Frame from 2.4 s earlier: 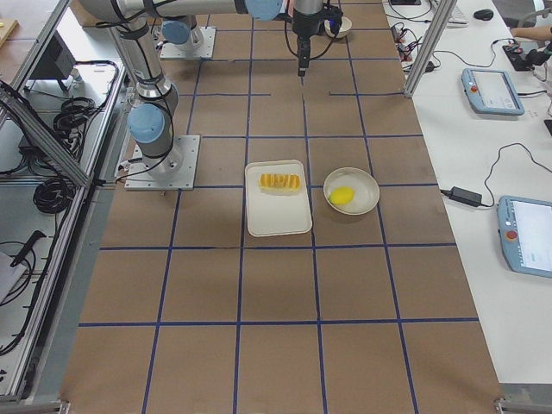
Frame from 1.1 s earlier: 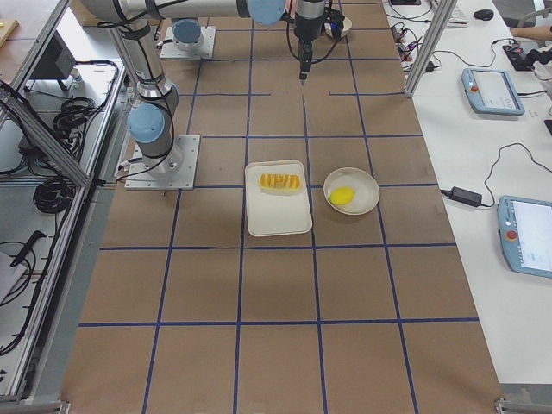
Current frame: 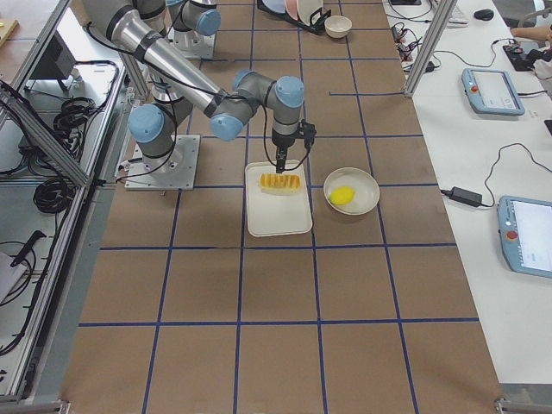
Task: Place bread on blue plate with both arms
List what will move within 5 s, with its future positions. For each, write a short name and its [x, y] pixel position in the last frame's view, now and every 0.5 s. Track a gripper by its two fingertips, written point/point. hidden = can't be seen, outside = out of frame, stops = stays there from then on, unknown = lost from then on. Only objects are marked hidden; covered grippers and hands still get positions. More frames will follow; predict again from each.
bread loaf: [279, 182] [279, 182] [279, 182] [280, 182] [280, 181] [280, 179] [279, 165] [277, 150] [282, 128] [290, 100] [298, 73]
blue plate: [275, 3] [275, 3] [275, 3] [275, 2] [275, 1] [275, 1] [276, 0] [277, 0] [282, 16] [291, 43] [300, 70]
robot's left gripper: outside outside outside outside outside outside outside outside outside [294, 32]/[294, 33] [298, 56]/[298, 57]
robot's right gripper: [281, 153]/[280, 172] [281, 161]/[279, 180] [284, 168]/[282, 188] [283, 172]/[281, 190] [281, 175]/[280, 189] [281, 181]/[281, 185] [281, 174]/[281, 177] [278, 155]/[278, 157] [285, 122]/[285, 124] [300, 83]/[300, 85] [302, 64]/[302, 66]

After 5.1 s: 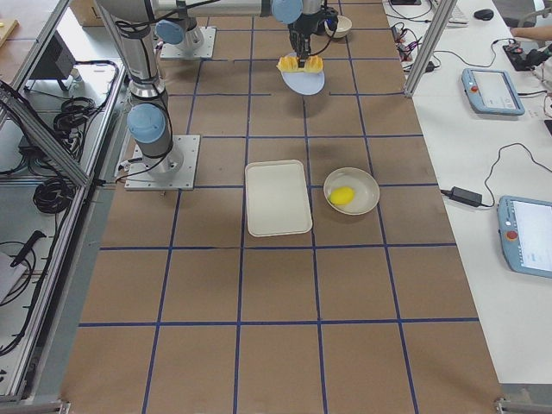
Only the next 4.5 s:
bread loaf: [300, 65] [299, 67] [298, 70] [299, 76] [300, 80] stops
robot's left gripper: [298, 60]/[299, 60] [301, 52]/[305, 56] [304, 22]/[308, 30] outside outside outside outside outside outside outside
robot's right gripper: [301, 65]/[301, 67] [298, 70]/[299, 72] [299, 69]/[299, 70] [300, 75]/[300, 76] [300, 78]/[301, 79] [299, 74]/[302, 83] [308, 65]/[312, 78] [312, 65]/[315, 81] [301, 55]/[302, 71] [287, 50]/[288, 68]

